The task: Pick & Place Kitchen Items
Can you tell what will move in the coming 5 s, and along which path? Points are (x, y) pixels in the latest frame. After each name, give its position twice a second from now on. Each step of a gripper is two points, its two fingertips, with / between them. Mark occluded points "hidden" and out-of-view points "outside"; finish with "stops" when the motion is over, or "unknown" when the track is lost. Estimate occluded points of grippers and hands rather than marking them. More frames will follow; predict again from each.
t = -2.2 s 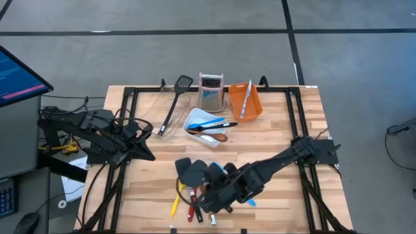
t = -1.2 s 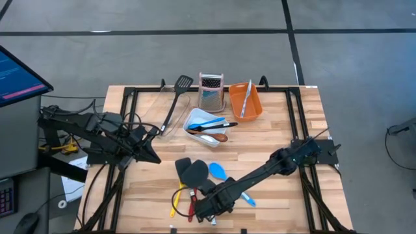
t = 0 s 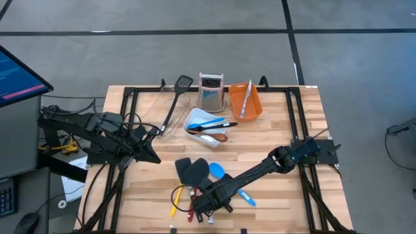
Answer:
wide black spatula: (207, 185) (207, 185) (207, 185) (207, 185) (207, 185) (207, 185) (211, 186) (213, 186) (214, 183) (213, 169) (214, 143)
robot's left gripper: (161, 162)/(161, 162) (161, 162)/(161, 163) (161, 162)/(161, 163) (161, 162)/(161, 163) (161, 162)/(161, 162) (161, 162)/(161, 162) (162, 162)/(162, 162) (163, 162)/(163, 162) (163, 162)/(163, 162) (164, 161)/(163, 161) (179, 143)/(179, 144)
robot's right gripper: (215, 198)/(218, 194) (214, 198)/(217, 194) (212, 200)/(217, 193) (213, 198)/(218, 192) (216, 196)/(218, 193) (213, 198)/(218, 192) (212, 194)/(218, 188) (215, 191)/(216, 190) (216, 190)/(218, 187) (215, 173)/(217, 171) (213, 133)/(216, 132)

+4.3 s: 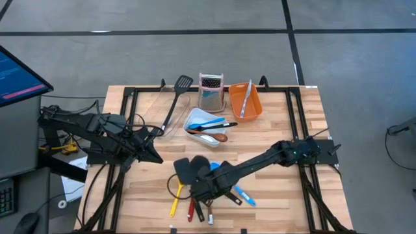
wide black spatula: (213, 180) (214, 153) (214, 127) (214, 127) (214, 127) (211, 127) (208, 128) (206, 125) (207, 124) (182, 102) (166, 90)
robot's left gripper: (163, 162)/(163, 162) (172, 148)/(172, 148) (192, 132)/(192, 132) (193, 122)/(194, 123) (200, 121)/(202, 131) (200, 115)/(203, 125) (202, 112)/(204, 119) (203, 115)/(203, 115) (203, 114)/(203, 114) (183, 95)/(183, 95) (161, 79)/(161, 79)
robot's right gripper: (213, 185)/(215, 182) (214, 145)/(217, 143) (213, 126)/(216, 124) (213, 124)/(216, 122) (213, 124)/(216, 123) (213, 125)/(216, 123) (210, 126)/(212, 124) (209, 126)/(212, 124) (206, 140)/(215, 131) (216, 142)/(222, 135) (215, 138)/(220, 133)

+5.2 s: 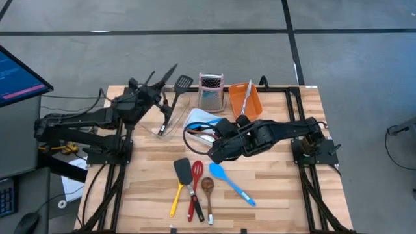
wide black spatula: (166, 90) (169, 96) (172, 101) (173, 106) (169, 112) (168, 114) (167, 113) (164, 113) (155, 121) (158, 125) (160, 128)
black slotted spatula: (176, 101) (176, 101) (176, 101) (173, 110) (170, 118) (170, 119) (170, 120) (170, 120) (170, 120) (172, 124) (174, 126)
clear plastic container: (165, 114) (165, 114) (164, 114) (161, 119) (157, 128) (156, 130) (155, 131) (155, 131) (155, 131) (156, 135) (157, 137)
robot's left gripper: (164, 80)/(164, 80) (167, 83)/(167, 83) (172, 91)/(172, 91) (171, 96)/(171, 96) (167, 100)/(167, 100) (166, 105)/(166, 106) (166, 105)/(166, 105) (162, 103)/(162, 103) (154, 111)/(154, 111) (159, 117)/(159, 117) (156, 112)/(159, 116)

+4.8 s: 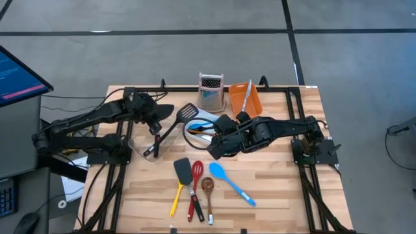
robot's left gripper: (159, 116)/(160, 118) (150, 104)/(156, 110) (155, 103)/(161, 110) (153, 94)/(161, 104) (163, 87)/(172, 97) (178, 91)/(184, 100) (185, 102)/(187, 112) (187, 123)/(187, 125) (189, 128)/(189, 128) (200, 152)/(200, 152) (197, 157)/(197, 157)
robot's right gripper: (216, 133)/(220, 129) (216, 133)/(220, 129) (216, 133)/(220, 129) (215, 133)/(220, 129) (215, 133)/(220, 129) (215, 131)/(220, 127) (215, 130)/(219, 126) (223, 136)/(223, 136) (234, 127)/(234, 127) (248, 144)/(248, 144) (261, 168)/(261, 168)

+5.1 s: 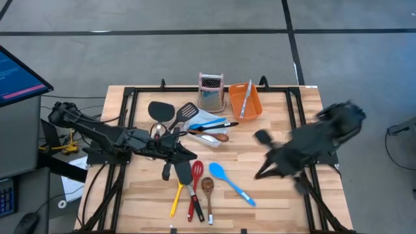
robot's left gripper: (197, 157)/(197, 157) (197, 159)/(197, 160) (211, 150)/(211, 150) (215, 168)/(215, 168) (200, 186)/(200, 186) (197, 189)/(196, 191) (195, 194)/(189, 201) (198, 195)/(191, 202) (196, 190)/(190, 197) (195, 194)/(191, 198) (195, 196)/(193, 198)
robot's right gripper: (255, 177)/(255, 177) (229, 171)/(229, 171) (255, 145)/(255, 145) (266, 137)/(266, 137) (266, 141)/(266, 141) stops

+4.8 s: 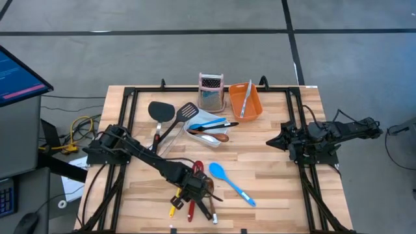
narrow black spatula: (190, 188) (190, 188) (189, 189) (185, 166) (181, 138) (176, 116) (170, 124) (164, 131) (159, 136) stops
robot's left gripper: (194, 196)/(192, 199) (194, 196)/(193, 197) (196, 193)/(195, 195) (200, 164)/(199, 165) (192, 118)/(193, 119) (179, 114)/(180, 115) (168, 123)/(169, 124) (164, 127)/(166, 129) (164, 123)/(169, 129) (179, 117)/(181, 121) (187, 122)/(187, 124)

